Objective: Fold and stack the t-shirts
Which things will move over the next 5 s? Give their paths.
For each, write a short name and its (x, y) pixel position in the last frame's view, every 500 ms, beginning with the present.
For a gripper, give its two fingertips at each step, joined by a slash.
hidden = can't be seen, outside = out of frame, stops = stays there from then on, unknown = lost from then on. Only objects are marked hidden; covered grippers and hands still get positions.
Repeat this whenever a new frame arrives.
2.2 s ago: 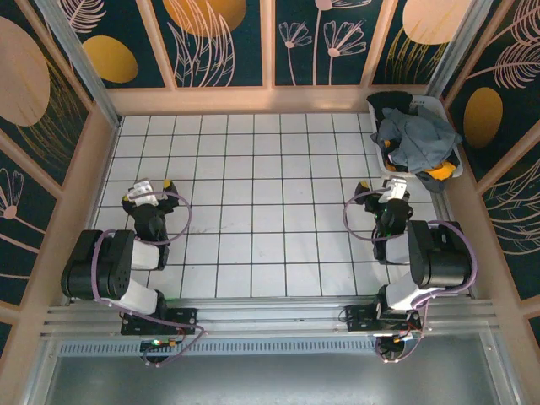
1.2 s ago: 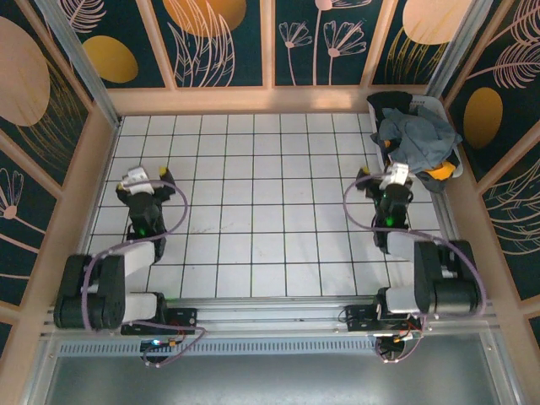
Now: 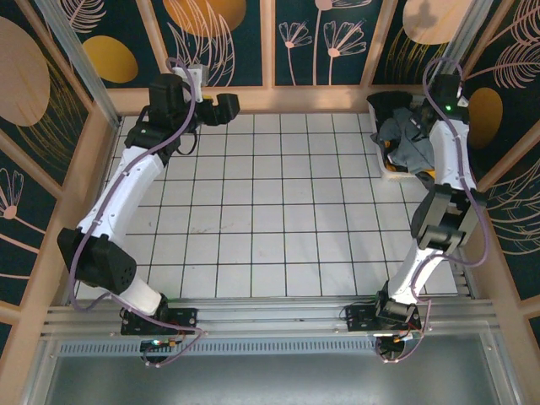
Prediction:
gray t-shirt: (417, 139) (363, 128) (302, 140) (246, 203) (240, 205) (241, 202) (258, 195) (271, 191) (270, 191) (269, 191) (264, 194)
left gripper: (205, 100)/(234, 102) (192, 103)/(218, 103) (181, 108)/(203, 104) (181, 138)/(200, 131) (190, 189)/(206, 180) (187, 186)/(200, 175) (192, 182)/(205, 171) (196, 180)/(208, 169) (184, 179)/(196, 168) (187, 184)/(199, 173) (192, 195)/(200, 187)
right gripper: (413, 124)/(424, 125) (348, 82)/(355, 85) (282, 63)/(286, 70) (239, 144)/(247, 157) (240, 221)/(249, 233) (258, 237)/(263, 243) (260, 225)/(267, 235) (243, 221)/(250, 233) (231, 225)/(237, 234) (237, 218)/(244, 228) (260, 218)/(266, 227)

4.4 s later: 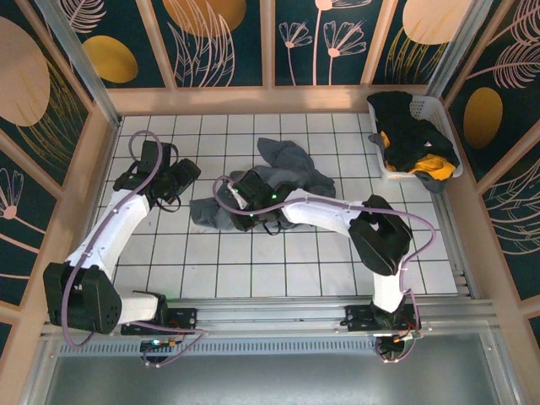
gray t-shirt: (270, 191) (265, 193) (259, 196) (241, 209) (234, 212) (234, 212) (240, 185) (246, 151) (254, 146) (262, 161) (248, 174)
left gripper: (186, 181)/(198, 170) (191, 193)/(200, 184) (196, 204)/(202, 199) (186, 178)/(190, 174) (187, 235)/(207, 223) (207, 252)/(219, 245) (196, 194)/(203, 190) (177, 122)/(182, 119) (171, 97)/(175, 93) (174, 102)/(178, 99) (163, 156)/(178, 137)
right gripper: (232, 218)/(240, 228) (255, 218)/(261, 227) (278, 218)/(283, 226) (270, 210)/(275, 221) (289, 195)/(294, 207) (295, 197)/(300, 204) (315, 158)/(317, 164) (340, 108)/(339, 114) (350, 89)/(349, 95) (350, 91)/(351, 95) (326, 128)/(336, 141)

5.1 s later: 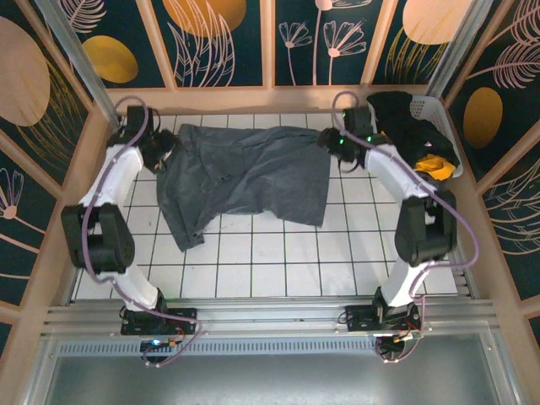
gray t-shirt: (244, 176) (244, 176) (244, 176) (249, 178) (256, 180) (263, 182) (267, 147) (265, 112) (256, 125) (246, 95) (244, 109)
left gripper: (160, 169)/(177, 147) (162, 179)/(176, 159) (163, 189)/(175, 172) (169, 198)/(179, 185) (177, 207)/(184, 197) (184, 216)/(189, 210) (174, 151)/(177, 147) (134, 79)/(138, 76) (123, 54)/(127, 50) (113, 27)/(117, 23) (121, 96)/(127, 84)
right gripper: (320, 138)/(332, 152) (317, 176)/(330, 187) (314, 214)/(329, 222) (323, 216)/(337, 224) (335, 209)/(346, 217) (347, 203)/(355, 210) (356, 140)/(361, 145) (395, 78)/(393, 83) (397, 60)/(393, 65) (390, 31)/(386, 36) (383, 83)/(385, 93)

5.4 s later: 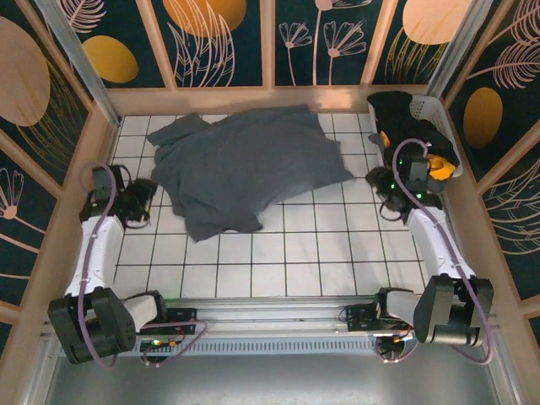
gray t-shirt: (247, 168) (249, 170) (249, 170) (254, 176) (263, 187) stops
left gripper: (148, 211)/(156, 187) (172, 216)/(182, 195) (201, 215)/(211, 198) (197, 211)/(203, 201) (184, 210)/(189, 204) (166, 203)/(175, 193) (173, 234)/(189, 221) (179, 254)/(199, 240) (181, 255)/(199, 242) (177, 257)/(188, 248) (172, 259)/(178, 254)
right gripper: (367, 177)/(378, 193) (355, 182)/(366, 196) (335, 170)/(346, 181) (337, 185)/(349, 195) (344, 218)/(359, 230) (335, 208)/(350, 222) (330, 205)/(346, 216) (327, 203)/(343, 212) (330, 204)/(346, 213) (345, 210)/(359, 222) (361, 215)/(372, 230)

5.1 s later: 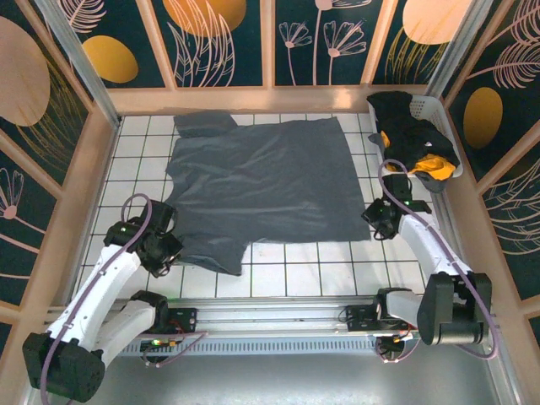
gray t-shirt: (262, 187) (262, 187) (262, 187) (262, 189) (263, 178) (262, 170) stops
left gripper: (171, 260)/(175, 256) (170, 261)/(174, 256) (170, 261)/(174, 256) (169, 258)/(173, 254) (180, 208)/(184, 204) (179, 176)/(183, 172) (180, 164)/(185, 160) (184, 158)/(189, 154) (180, 165)/(188, 156) (168, 186)/(180, 171) (167, 203)/(177, 189)
right gripper: (364, 216)/(375, 232) (363, 225)/(374, 239) (362, 231)/(370, 240) (365, 230)/(371, 237) (361, 200)/(366, 206) (358, 178)/(362, 184) (354, 172)/(359, 178) (352, 170)/(357, 177) (351, 168)/(359, 178) (351, 172)/(363, 185) (351, 183)/(363, 195)

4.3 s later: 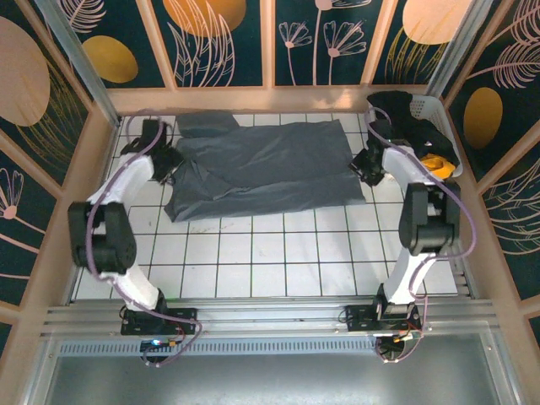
gray t-shirt: (262, 168) (262, 168) (262, 168) (261, 170) (259, 172) (257, 175) (253, 189) (252, 195) stops
left gripper: (169, 180)/(181, 164) (167, 197)/(178, 182) (166, 213)/(175, 200) (165, 221)/(172, 210) (164, 221)/(170, 213) (163, 222)/(168, 216) (158, 235)/(162, 230) (146, 245)/(158, 232) (180, 237)/(196, 215) (194, 235)/(206, 214) (201, 219)/(208, 209)
right gripper: (351, 167)/(363, 181) (351, 179)/(363, 191) (351, 190)/(364, 202) (351, 198)/(362, 208) (351, 204)/(360, 212) (351, 210)/(358, 216) (348, 230)/(354, 236) (348, 240)/(362, 252) (316, 206)/(334, 218) (303, 198)/(323, 209) (302, 196)/(321, 206)

